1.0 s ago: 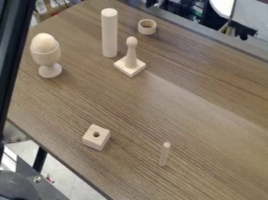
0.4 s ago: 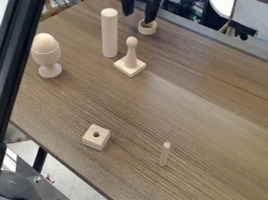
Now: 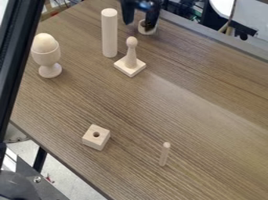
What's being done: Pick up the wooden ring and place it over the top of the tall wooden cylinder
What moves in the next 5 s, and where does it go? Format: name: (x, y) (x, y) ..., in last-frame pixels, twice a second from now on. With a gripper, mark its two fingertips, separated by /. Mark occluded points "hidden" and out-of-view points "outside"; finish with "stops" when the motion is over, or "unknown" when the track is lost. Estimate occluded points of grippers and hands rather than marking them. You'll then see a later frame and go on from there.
wooden ring: (147, 27) (147, 26) (146, 26) (146, 26) (147, 26) (147, 11) hidden hidden hidden (125, 1) (118, 3)
black robot gripper: (128, 24)/(148, 31) (130, 24)/(150, 31) (132, 24)/(152, 31) (134, 24)/(153, 32) (136, 27)/(153, 34) (136, 11)/(154, 19) outside outside outside outside (104, 2)/(129, 5)

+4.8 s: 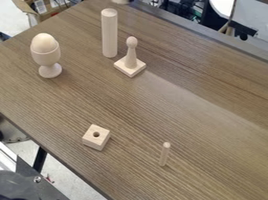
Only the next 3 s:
wooden ring: (121, 1) (114, 5) (111, 6) (108, 7) (106, 7) stops
black robot gripper: (106, 0)/(131, 2) (100, 4)/(125, 10) (97, 6)/(123, 12) (94, 6)/(119, 12) (92, 7)/(118, 13) (92, 9)/(117, 14) (92, 10)/(118, 15)

